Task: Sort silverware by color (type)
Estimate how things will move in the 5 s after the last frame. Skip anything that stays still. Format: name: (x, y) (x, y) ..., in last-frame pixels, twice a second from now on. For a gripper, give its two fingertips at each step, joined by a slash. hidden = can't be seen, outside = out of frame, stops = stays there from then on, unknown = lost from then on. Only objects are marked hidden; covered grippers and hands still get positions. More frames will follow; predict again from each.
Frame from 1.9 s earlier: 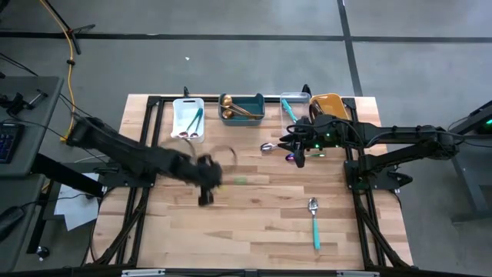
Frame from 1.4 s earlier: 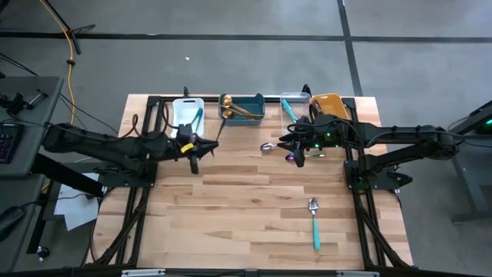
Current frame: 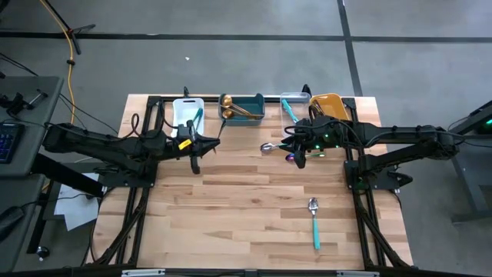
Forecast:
iridescent spoon: (219, 137) (218, 135) (218, 135) (216, 109) (189, 93) (192, 114) (192, 122) stops
robot's left gripper: (220, 141)/(220, 141) (220, 141)/(220, 141) (220, 140)/(220, 141) (217, 115)/(217, 116) (185, 102)/(186, 102) (185, 120)/(186, 120) (187, 124)/(187, 124) (186, 124)/(188, 125) (200, 97)/(204, 99) (208, 122)/(209, 129) (213, 128)/(214, 135)

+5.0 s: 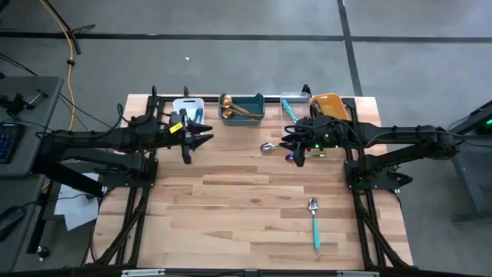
iridescent purple spoon: (305, 156) (305, 156) (305, 156) (305, 156) (303, 157) (303, 157) (303, 157) (303, 156) (303, 156) (302, 160) (290, 164)
robot's right gripper: (280, 144)/(281, 140) (292, 150)/(295, 146) (303, 156)/(303, 151) (300, 156)/(300, 152) (299, 156)/(299, 153) (299, 156)/(299, 155) (299, 159)/(298, 154) (299, 158)/(299, 152) (298, 156)/(298, 156) (301, 159)/(301, 159) (291, 167)/(291, 167)

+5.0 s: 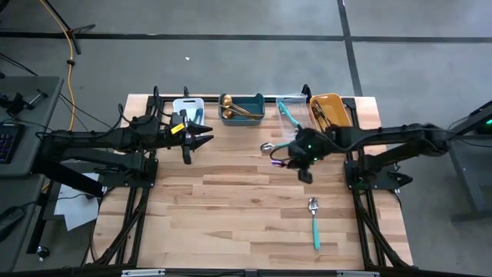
iridescent purple spoon: (289, 165) (272, 152) (260, 145) (253, 144) (252, 144) (252, 144) (252, 144) (252, 144) (252, 144) (251, 145) (236, 136)
robot's left gripper: (213, 129)/(214, 136) (213, 129)/(214, 135) (213, 129)/(214, 135) (239, 141)/(240, 147) (247, 145)/(247, 150) (247, 145)/(247, 150) (247, 145)/(247, 150) (247, 146)/(247, 155) (259, 148)/(259, 160) (259, 156)/(259, 158) (241, 141)/(242, 143)
robot's right gripper: (288, 167)/(288, 167) (262, 145)/(262, 145) (262, 144)/(262, 144) (251, 144)/(251, 144) (251, 143)/(251, 143) (251, 143)/(251, 143) (251, 143)/(251, 143) (251, 143)/(251, 143) (251, 143)/(251, 143) (251, 145)/(251, 145) (263, 143)/(264, 136)

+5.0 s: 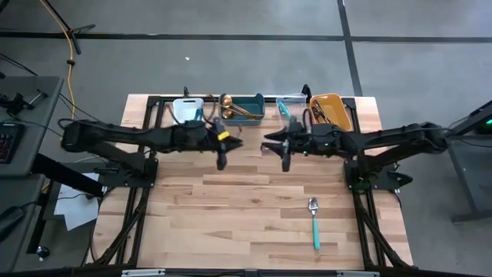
iridescent purple spoon: (238, 137) (197, 118) (189, 103) (189, 104) (190, 115) (189, 121) stops
robot's left gripper: (243, 143)/(244, 145) (207, 125)/(208, 126) (200, 116)/(201, 117) (188, 116)/(189, 116) (189, 128)/(190, 129) (186, 126)/(188, 127) (189, 121)/(195, 124) (198, 105)/(200, 110) (206, 122)/(207, 130) (210, 124)/(211, 133) (210, 124)/(211, 133)
robot's right gripper: (261, 143)/(262, 137) (273, 144)/(277, 135) stops

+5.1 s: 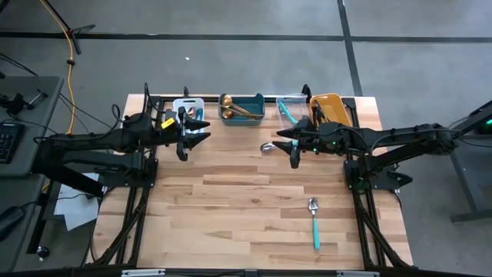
teal-handled spoon: (281, 145) (281, 145) (281, 145) (281, 145) (281, 145) (281, 146) (281, 151) (284, 180) (283, 174) (266, 154) (265, 151)
robot's right gripper: (273, 142)/(276, 134) (272, 141)/(276, 133) (270, 155)/(273, 148) (277, 152)/(278, 144) (273, 150)/(272, 142) (276, 152)/(275, 144) (275, 152)/(275, 151) (277, 180)/(277, 180) (278, 178)/(279, 178) (264, 150)/(264, 150) (263, 147)/(263, 146)

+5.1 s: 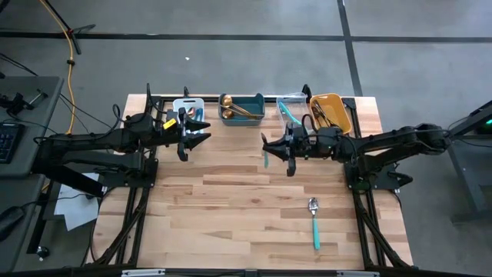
teal-handled spoon: (265, 151) (265, 150) (265, 150) (265, 150) (265, 150) (269, 137) (286, 96) (296, 112) (296, 116) stops
robot's right gripper: (263, 147)/(263, 146) (263, 147)/(263, 146) (263, 147)/(263, 146) (263, 147)/(263, 146) (263, 147)/(263, 146) (263, 137)/(263, 136) (279, 86)/(279, 85) (292, 108)/(292, 107) (292, 112)/(292, 111) (290, 115)/(293, 112) (293, 130)/(295, 128)

